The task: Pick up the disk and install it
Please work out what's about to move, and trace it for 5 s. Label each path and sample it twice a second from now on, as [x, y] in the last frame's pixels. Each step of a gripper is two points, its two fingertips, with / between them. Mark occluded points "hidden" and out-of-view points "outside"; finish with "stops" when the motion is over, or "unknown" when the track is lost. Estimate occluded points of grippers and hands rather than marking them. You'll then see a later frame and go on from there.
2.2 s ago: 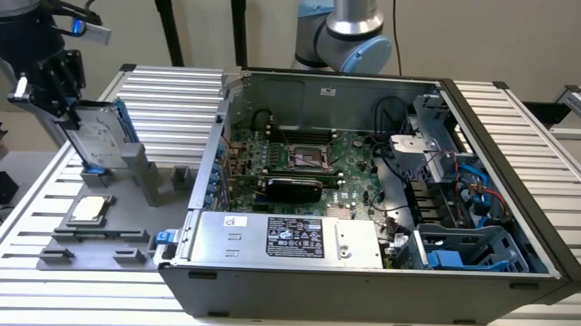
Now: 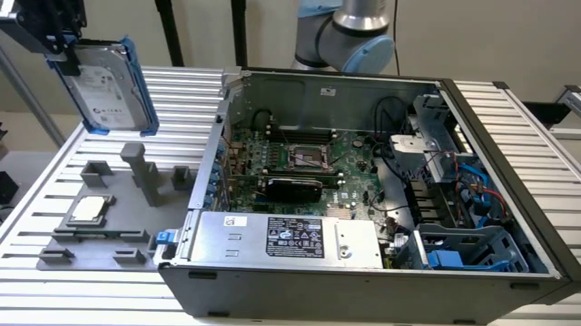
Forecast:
hard disk in blue caddy: [106, 88] [114, 77] [122, 66] [134, 58] [145, 53] [161, 53] [177, 57] [197, 61] [217, 65] [237, 68] [258, 72]
gripper: [85, 72]/[85, 72] [98, 58]/[98, 58] [111, 46]/[111, 46] [125, 36]/[125, 36] [143, 32]/[143, 32] [163, 35]/[163, 35] [184, 40]/[184, 40] [205, 45]/[205, 45] [226, 50]/[226, 50] [248, 55]/[248, 55] [270, 61]/[270, 61]

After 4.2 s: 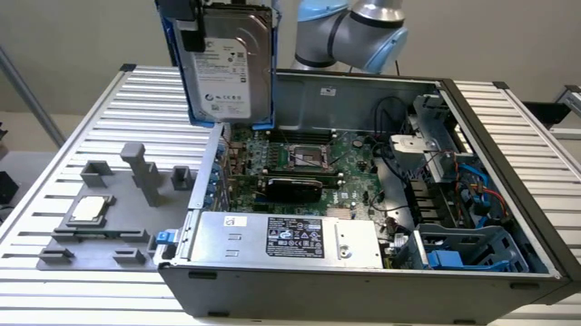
hard disk in blue caddy: [225, 66] [245, 70] [266, 74] [288, 78] [310, 82] [333, 87] [356, 92] [378, 98] [400, 105] [423, 112] [445, 119]
gripper: [235, 52]/[235, 52] [257, 57]/[257, 57] [279, 63]/[279, 63] [302, 68]/[302, 68] [325, 74]/[325, 74] [348, 79]/[348, 79] [372, 85]/[372, 85] [396, 91]/[396, 91] [421, 98]/[421, 98] [444, 105]/[444, 105] [463, 115]/[463, 115]

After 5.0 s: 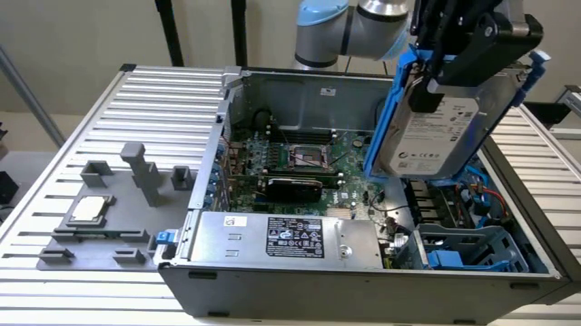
hard disk in blue caddy: [445, 119] [465, 128] [484, 139] [504, 151] [526, 164] [539, 170] [546, 173] [546, 173] [541, 176] [535, 180] [529, 184]
gripper: [463, 115]/[463, 115] [481, 126]/[481, 126] [500, 138]/[500, 138] [521, 150]/[521, 150] [544, 162]/[544, 162] [563, 171]/[563, 171] [564, 171]/[564, 171] [564, 171]/[564, 171] [564, 171]/[564, 171] [558, 176]/[558, 176] [549, 181]/[549, 181]

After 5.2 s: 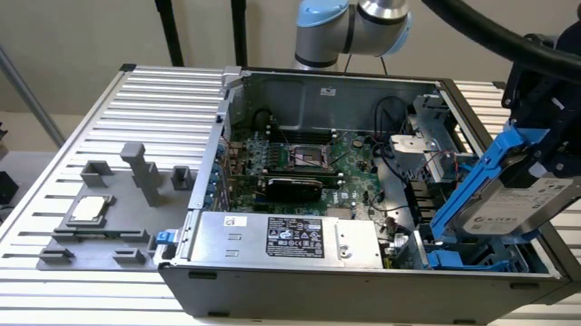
hard disk in blue caddy: [527, 186] [524, 188] [521, 190] [518, 192] [515, 195] [512, 197] [509, 199] [507, 202] [502, 206] [496, 211] [491, 215]
gripper: [547, 183]/[547, 183] [541, 186]/[541, 186] [537, 189]/[537, 189] [539, 190]/[539, 190] [539, 192]/[539, 192] [536, 194]/[536, 194] [533, 195]/[533, 195] [531, 196]/[531, 196] [527, 199]/[527, 199] [523, 202]/[523, 202] [518, 206]/[518, 206]

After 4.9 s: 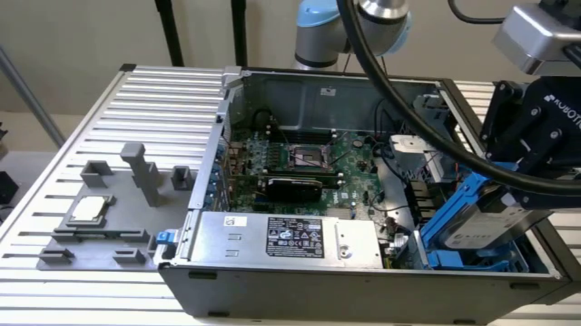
hard disk in blue caddy: [492, 215] [488, 218] [484, 221] [482, 224] [479, 227] [474, 231] [468, 235] [464, 239] [459, 244] [454, 248] [452, 251]
gripper: [519, 205]/[519, 205] [514, 208]/[514, 208] [510, 210]/[510, 210] [505, 212]/[505, 212] [499, 214]/[499, 214] [494, 218]/[494, 218] [489, 222]/[489, 222] [485, 225]/[485, 225] [481, 229]/[481, 229] [477, 232]/[477, 232] [474, 236]/[474, 236]

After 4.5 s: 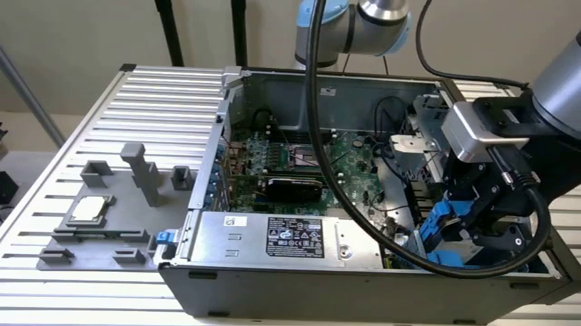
hard disk in blue caddy: [454, 248] [452, 251] [448, 254] [443, 259] [439, 263] stops
gripper: [477, 232]/[477, 232] [474, 236]/[474, 236] [472, 237]/[472, 237] [472, 237]/[472, 237] [462, 202]/[497, 267] [462, 202]/[497, 267] [462, 202]/[497, 267] [462, 202]/[497, 267] [465, 200]/[501, 264] [479, 189]/[518, 255] [499, 178]/[543, 245]

